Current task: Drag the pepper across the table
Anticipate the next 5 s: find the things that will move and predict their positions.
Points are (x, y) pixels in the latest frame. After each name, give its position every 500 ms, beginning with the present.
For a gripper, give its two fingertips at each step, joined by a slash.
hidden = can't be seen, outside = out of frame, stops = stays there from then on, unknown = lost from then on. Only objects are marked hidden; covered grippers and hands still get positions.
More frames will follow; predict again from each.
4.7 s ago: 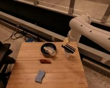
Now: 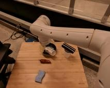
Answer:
robot's right gripper: (43, 52)/(53, 43) (41, 56)/(51, 47) (41, 57)/(51, 49) (41, 58)/(51, 50) (41, 59)/(51, 51) (37, 59)/(47, 51) (37, 62)/(46, 54) (37, 64)/(47, 57) (37, 64)/(47, 57) (39, 65)/(48, 58) (41, 66)/(50, 60)

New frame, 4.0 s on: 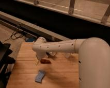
dark red pepper: (45, 61) (45, 61) (45, 61) (45, 61) (45, 61) (45, 62) (44, 62) (40, 62) (36, 62) (34, 62) (33, 63)
robot's right gripper: (37, 64)/(47, 57) (39, 65)/(48, 58) (41, 66)/(50, 60) (41, 66)/(49, 60) (43, 65)/(49, 61) (45, 63)/(47, 62) (45, 63)/(47, 62) (40, 64)/(43, 62) (36, 64)/(38, 62) (34, 64)/(37, 62) (32, 64)/(34, 62)

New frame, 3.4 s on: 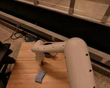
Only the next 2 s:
dark red pepper: (41, 62) (36, 62) (35, 62) (33, 63) (31, 63)
robot's right gripper: (41, 64)/(43, 62) (37, 64)/(39, 62) (34, 64)/(36, 62) (33, 64)/(35, 62) (31, 65)/(33, 63)

